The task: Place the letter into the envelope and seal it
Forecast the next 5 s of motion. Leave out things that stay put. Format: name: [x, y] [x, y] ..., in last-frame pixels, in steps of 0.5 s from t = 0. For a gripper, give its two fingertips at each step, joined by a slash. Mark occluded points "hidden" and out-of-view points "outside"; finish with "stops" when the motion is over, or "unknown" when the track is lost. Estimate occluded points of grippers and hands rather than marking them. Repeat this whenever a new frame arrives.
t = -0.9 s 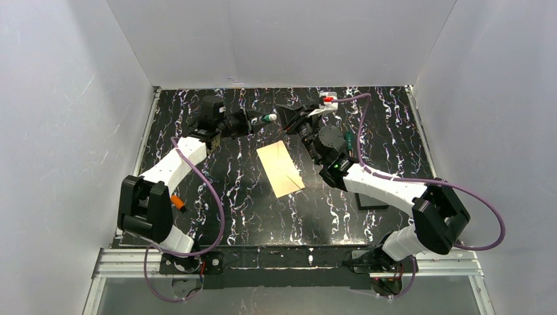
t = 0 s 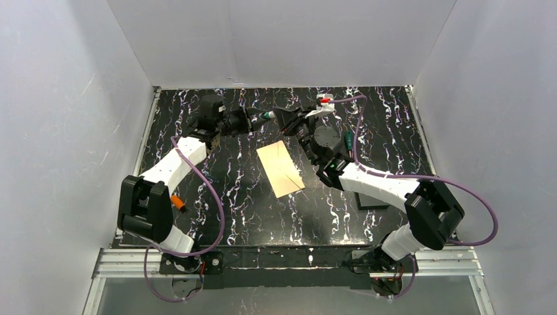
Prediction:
green and white glue stick: [265, 117] [265, 116] [264, 112] [263, 108] [262, 107] [258, 112] [256, 118] [255, 123] [253, 125] [252, 127] hidden
robot's left gripper: [270, 117]/[269, 112] [269, 116]/[268, 111] [269, 115]/[267, 110] [270, 103]/[268, 97] [269, 107]/[267, 102] [265, 111]/[264, 106] [265, 121]/[264, 116] [264, 122]/[263, 117] [262, 127]/[261, 123] [256, 132]/[255, 128] [260, 136]/[259, 131]
robot's right gripper: [276, 107]/[279, 107] [276, 106]/[278, 106] [274, 105]/[277, 105] [274, 100]/[276, 99] [270, 105]/[273, 104] [263, 108]/[266, 107] [265, 116]/[268, 115] [263, 116]/[266, 114] [262, 120]/[265, 119] [258, 127]/[261, 126] [259, 128]/[267, 126]

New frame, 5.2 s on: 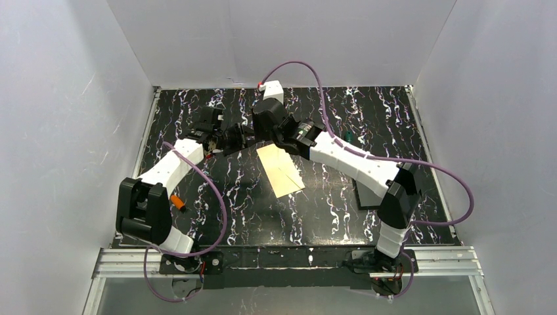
robot's left gripper: [261, 139]/[260, 135] [261, 142]/[260, 138] [260, 143]/[259, 138] [258, 144]/[257, 139] [257, 140]/[256, 136] [255, 136]/[254, 132] [259, 134]/[257, 128] [257, 150]/[253, 125] [235, 164]/[246, 142] [224, 173]/[242, 158] [218, 173]/[239, 159]
robot's right gripper: [258, 127]/[272, 124] [257, 134]/[269, 132] [261, 136]/[262, 136] [261, 140]/[261, 140] [258, 139]/[259, 138] [257, 134]/[258, 134] [262, 129]/[263, 129] [283, 148]/[284, 148] [322, 172]/[323, 172] [335, 199]/[335, 199] [328, 188]/[338, 188]

